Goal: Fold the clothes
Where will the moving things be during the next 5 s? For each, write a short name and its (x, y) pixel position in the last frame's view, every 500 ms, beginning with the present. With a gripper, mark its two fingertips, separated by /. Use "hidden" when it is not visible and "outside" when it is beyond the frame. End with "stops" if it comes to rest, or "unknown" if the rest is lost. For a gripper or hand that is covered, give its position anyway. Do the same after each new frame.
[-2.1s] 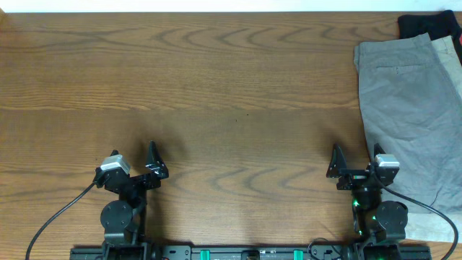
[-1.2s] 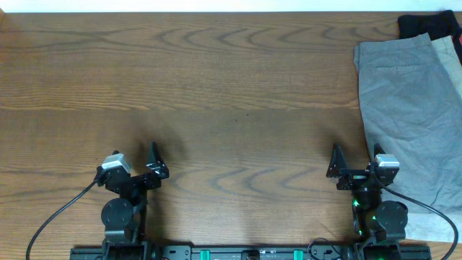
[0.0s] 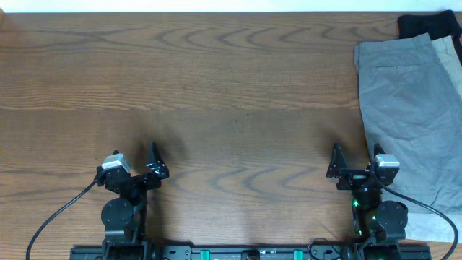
gray shorts: (417, 126) (417, 126) (417, 126) (417, 126) (417, 126) (417, 126) (417, 126) (417, 126) (417, 126) (418, 123) (394, 110)
robot's right gripper: (337, 143)/(374, 144) (340, 142)/(377, 144) (308, 158)/(319, 155) (323, 153)/(332, 140) (339, 61)/(375, 69) (361, 24)/(403, 29) (362, 54)/(396, 50) (355, 68)/(383, 62) (371, 67)/(371, 67) (388, 49)/(388, 49) (379, 24)/(379, 24)

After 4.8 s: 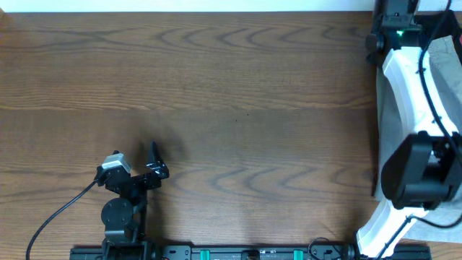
gray shorts: (420, 118) (355, 98) (244, 113) (239, 116) (237, 118) (237, 118) (237, 118) (238, 117) (245, 113) (260, 109) (260, 109)
robot's right gripper: (403, 33)/(403, 33) (299, 24)/(299, 24) (172, 78)/(187, 71) (265, 76)/(304, 79) (298, 113)/(332, 123) (302, 125)/(332, 136) (304, 128)/(323, 135) (308, 128)/(315, 131) (325, 118)/(325, 118) (328, 97)/(346, 105) (331, 88)/(364, 102)

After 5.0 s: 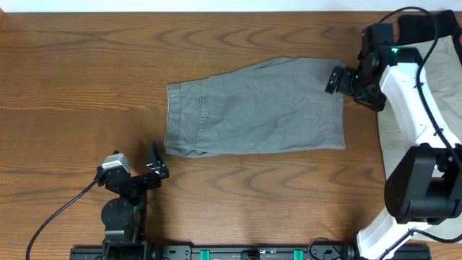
gray shorts: (260, 109) (260, 109) (260, 109) (260, 109) (260, 109) (260, 109) (260, 109) (260, 109) (265, 108) (244, 119) (222, 119)
robot's left gripper: (120, 151)/(154, 143) (120, 151)/(154, 143) (120, 151)/(154, 143) (145, 146)/(172, 144) (141, 132)/(177, 128) (154, 109)/(185, 103) (160, 122)/(189, 116) (164, 124)/(189, 117) (185, 125)/(190, 124) (165, 139)/(165, 139) (138, 116)/(139, 116)
robot's right gripper: (331, 88)/(364, 102) (389, 60)/(424, 81) (401, 65)/(436, 87) stops

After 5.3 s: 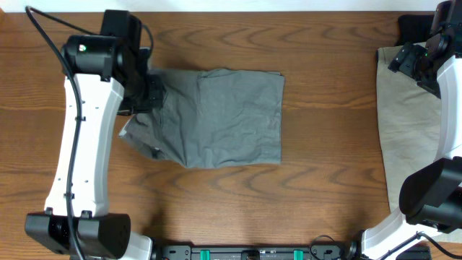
gray shorts: (209, 117) (227, 117) (239, 117) (241, 117) (244, 117) (245, 117) (245, 118) (247, 120) (248, 121) (246, 121) (234, 119)
robot's left gripper: (149, 105)/(150, 105) (190, 96)/(190, 96) (237, 109)/(238, 109) (261, 123)/(261, 124) (249, 123)/(276, 131) (258, 123)/(267, 125) (274, 146)/(275, 147) (282, 160)/(283, 160) (286, 119)/(288, 120) (280, 106)/(280, 106) (246, 90)/(267, 90)

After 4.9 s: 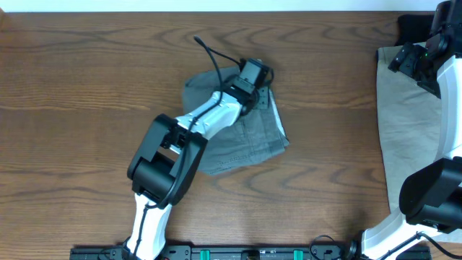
gray shorts: (235, 119) (232, 118) (231, 118) (231, 118) (225, 111) (147, 101) (110, 90) (111, 73) (102, 75) (90, 82) (95, 62)
robot's left gripper: (253, 94)/(264, 94) (202, 87)/(237, 83) (167, 128)/(198, 119) (190, 146)/(206, 141) (195, 129)/(196, 128) (120, 120)/(120, 120) (98, 126)/(98, 125) (116, 86)/(116, 85) (95, 105)/(95, 105) (94, 108)/(94, 107) (109, 90)/(109, 90)

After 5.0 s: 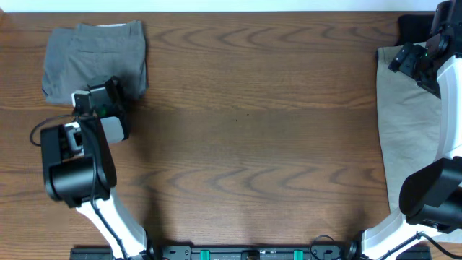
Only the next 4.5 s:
gray shorts: (95, 62) (90, 53) (88, 46) stops
robot's left gripper: (109, 90)/(109, 90) (98, 75)/(99, 74) (99, 72)/(100, 71) (98, 71)/(103, 61) (89, 88)/(104, 63) (79, 118)/(99, 88) (101, 172)/(122, 140) (115, 194)/(136, 162) (118, 191)/(142, 162) (141, 161)/(169, 150)

